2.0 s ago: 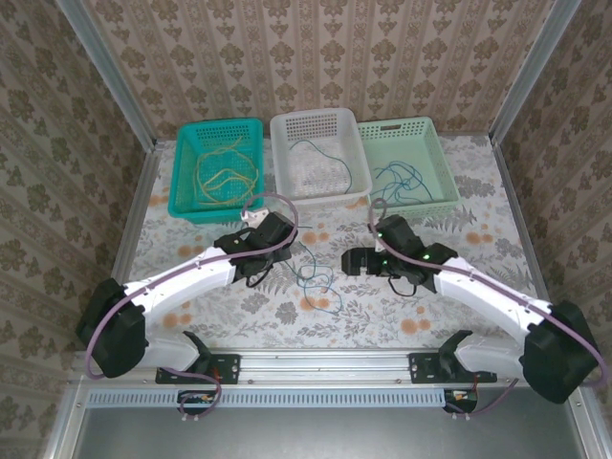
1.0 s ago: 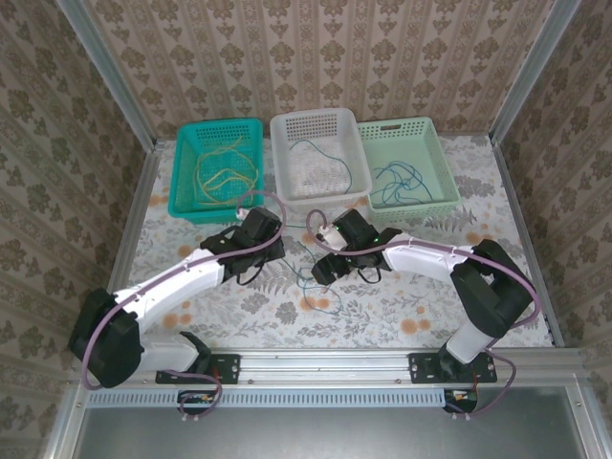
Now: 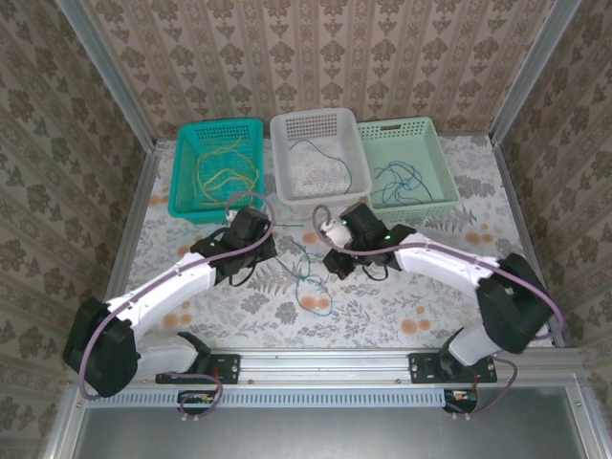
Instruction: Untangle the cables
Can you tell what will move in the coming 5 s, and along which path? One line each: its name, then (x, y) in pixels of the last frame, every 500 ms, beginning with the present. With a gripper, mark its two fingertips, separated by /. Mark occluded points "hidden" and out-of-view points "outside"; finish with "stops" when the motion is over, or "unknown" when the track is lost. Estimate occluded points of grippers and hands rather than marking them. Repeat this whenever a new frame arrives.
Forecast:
green cable: (289, 252) (271, 252) (269, 250) (282, 239) (288, 235) (292, 233) (288, 234) (292, 236) (305, 236) (308, 233) (312, 230)
blue cable: (312, 284) (391, 229) (375, 251) (357, 274) (364, 272) (375, 264) (374, 264) (373, 265) (369, 268) (367, 268) (359, 269)
robot's left gripper: (267, 245)/(267, 244) (250, 246)/(250, 246) (243, 248)/(243, 248) (263, 233)/(263, 233) (272, 229)/(273, 229) (273, 227)/(273, 227) (268, 228)/(268, 227) (273, 227)/(273, 227) (288, 227)/(288, 227) (291, 226)/(292, 226) (291, 223)/(292, 223)
robot's right gripper: (326, 263)/(326, 263) (395, 206)/(395, 206) (386, 239)/(386, 239) (375, 260)/(392, 259) (374, 259)/(409, 257) (370, 260)/(401, 242) (374, 256)/(401, 232) (359, 252)/(391, 243) (346, 249)/(371, 250) (329, 252)/(351, 251) (335, 244)/(335, 244)

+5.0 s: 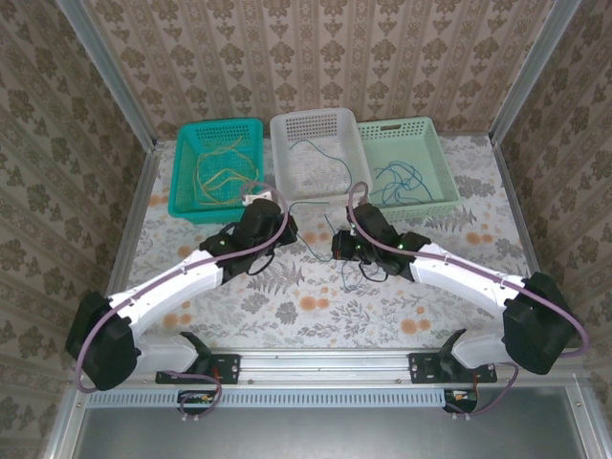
green cable: (312, 230) (318, 225) (324, 219) (329, 227) (331, 240) (331, 240) (330, 239) (316, 217) (300, 193) (304, 158) (311, 156)
blue cable: (359, 269) (365, 255) (372, 242) (374, 238) (374, 242) (373, 242) (372, 241) (373, 242) stops
robot's left gripper: (292, 223)/(292, 223) (279, 232)/(279, 232) (271, 231)/(283, 222) (237, 211)/(266, 213) (278, 225)/(299, 238) (287, 227)/(306, 239) (296, 224)/(298, 225) (273, 217)/(273, 217) (245, 208)/(245, 208) (246, 160)/(246, 160) (277, 159)/(278, 158)
robot's right gripper: (334, 244)/(335, 244) (361, 237)/(361, 237) (373, 229)/(373, 229) (366, 227)/(366, 227) (367, 232)/(367, 232) (366, 233)/(366, 233) (368, 228)/(368, 228) (373, 231)/(373, 231) (381, 240)/(381, 240) (378, 242)/(379, 242) (379, 247)/(380, 247)

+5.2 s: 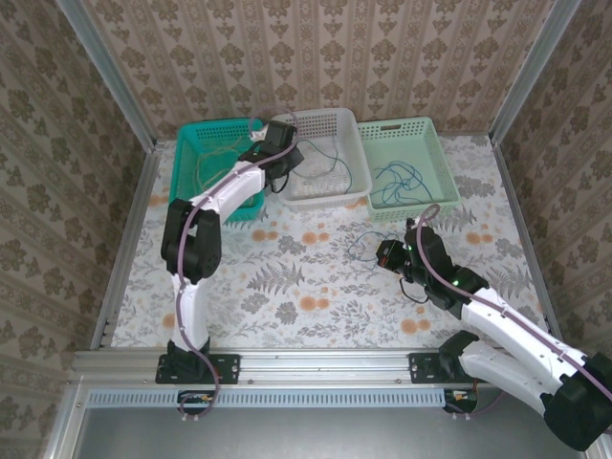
blue cable: (373, 247) (375, 214) (377, 180) (379, 147) (386, 168) (390, 181) stops
robot's left gripper: (285, 161)/(292, 155) (282, 172)/(314, 160) (291, 196)/(325, 200) (308, 193)/(340, 204) (285, 202)/(319, 210) (275, 204)/(309, 210) (360, 188)/(379, 198) (393, 182)/(412, 193) (408, 180)/(422, 191) (413, 184)/(413, 184) (407, 186)/(407, 186)
robot's right gripper: (380, 247)/(380, 247) (381, 248)/(381, 248) (377, 187)/(377, 187) (402, 94)/(402, 94) (393, 132)/(410, 138) (395, 175)/(428, 176) (383, 172)/(413, 182) (397, 146)/(418, 169) (398, 145)/(416, 170) (402, 142)/(418, 169) (413, 160)/(431, 183)

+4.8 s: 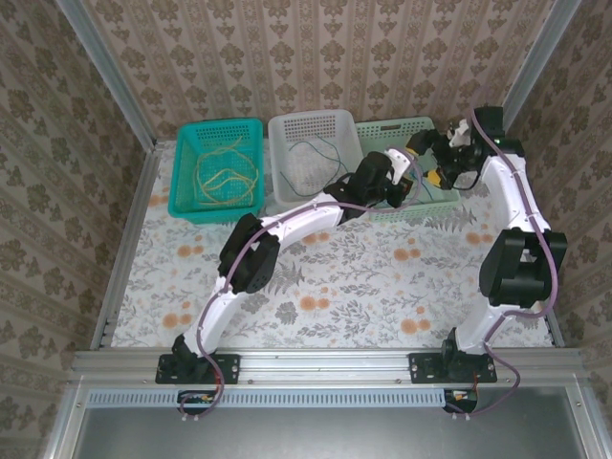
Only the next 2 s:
robot's left gripper: (408, 181)/(408, 181) (382, 179)/(410, 193) (313, 168)/(346, 180) (186, 217)/(223, 217) (173, 233)/(207, 229)
robot's right gripper: (407, 150)/(424, 175) (419, 170)/(440, 191) (427, 219)/(456, 229) (402, 223)/(434, 222) (410, 215)/(443, 216)

